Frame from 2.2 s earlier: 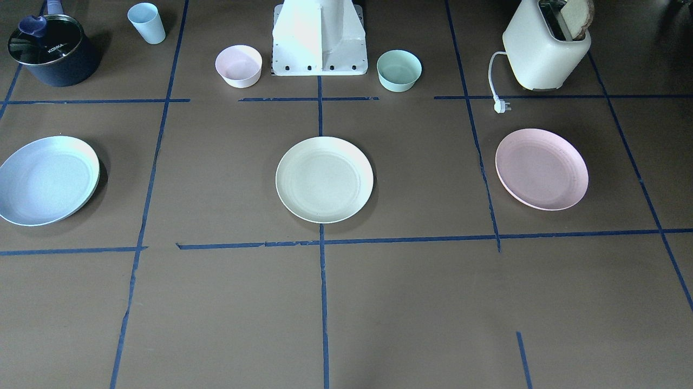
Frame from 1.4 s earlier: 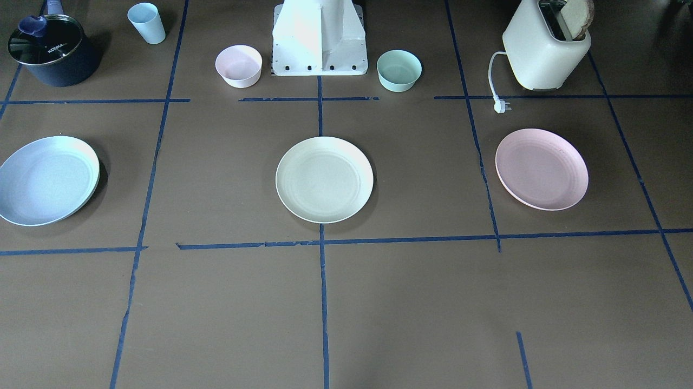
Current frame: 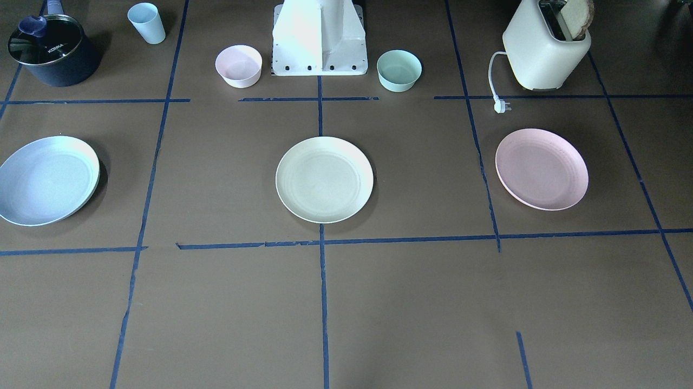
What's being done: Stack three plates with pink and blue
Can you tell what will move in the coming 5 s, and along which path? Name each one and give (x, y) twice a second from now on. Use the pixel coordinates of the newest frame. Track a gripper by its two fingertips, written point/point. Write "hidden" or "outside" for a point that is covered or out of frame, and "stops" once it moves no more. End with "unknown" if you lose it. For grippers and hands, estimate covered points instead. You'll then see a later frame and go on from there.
pink plate: (541, 169) (541, 169) (541, 169) (541, 169) (540, 169) (511, 167) (476, 166) (434, 166) (377, 168) (327, 170) (326, 174)
robot's left gripper: outside (669, 141)/(637, 143) (615, 156)/(585, 159) (592, 166)/(564, 170) (579, 169)/(570, 170) (575, 151)/(573, 151) (561, 140)/(560, 141) (465, 146)/(463, 147) (395, 152)/(394, 152) (370, 156)/(368, 156) (374, 154)/(360, 156)

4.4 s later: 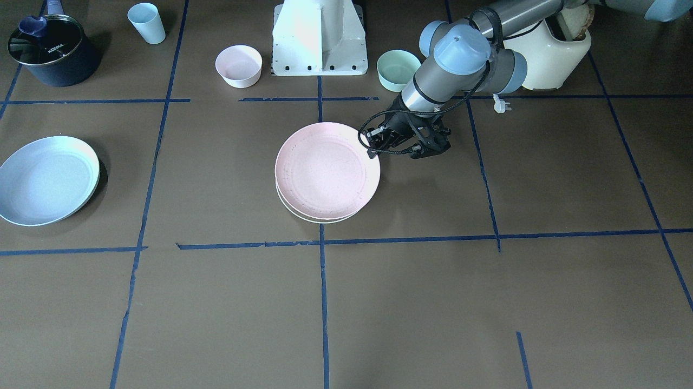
light blue plate: (47, 180) (47, 180) (47, 180) (47, 180) (47, 180) (47, 180) (46, 182) (46, 183) (59, 183) (76, 181) (106, 182)
robot's left gripper: (371, 156)/(369, 156) (372, 154)/(362, 156) (387, 148)/(356, 153) (419, 138)/(386, 144) (468, 107)/(430, 110) (495, 94)/(456, 97) (527, 90)/(487, 93) (577, 93)/(535, 97) (647, 102)/(601, 105) outside/(658, 122) outside
robot's right gripper: outside outside outside outside outside (11, 178)/outside (14, 181)/outside (7, 181)/(4, 181) (14, 174)/(12, 174) (14, 171)/(13, 171) (59, 178)/(58, 179)

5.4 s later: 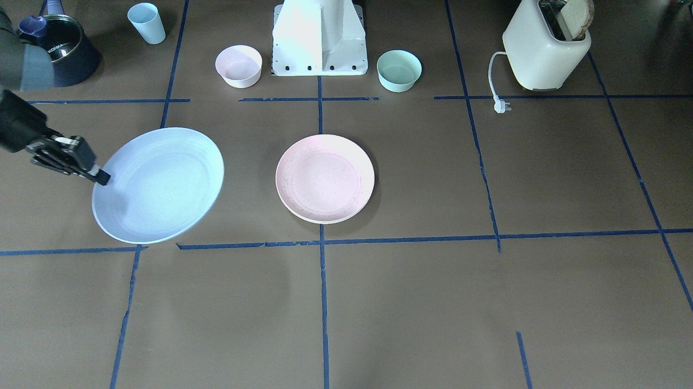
light blue plate: (158, 186) (273, 170) (325, 160) (331, 158) (327, 169) (324, 176) stops
robot's right gripper: (146, 184)/(145, 184) (243, 168)/(241, 169) (284, 152)/(282, 152) (282, 154)/(280, 155) (278, 161)/(277, 161) (280, 164)/(269, 164) (253, 174)/(214, 175) (172, 179)/(128, 185) (50, 182)/(1, 191) outside outside

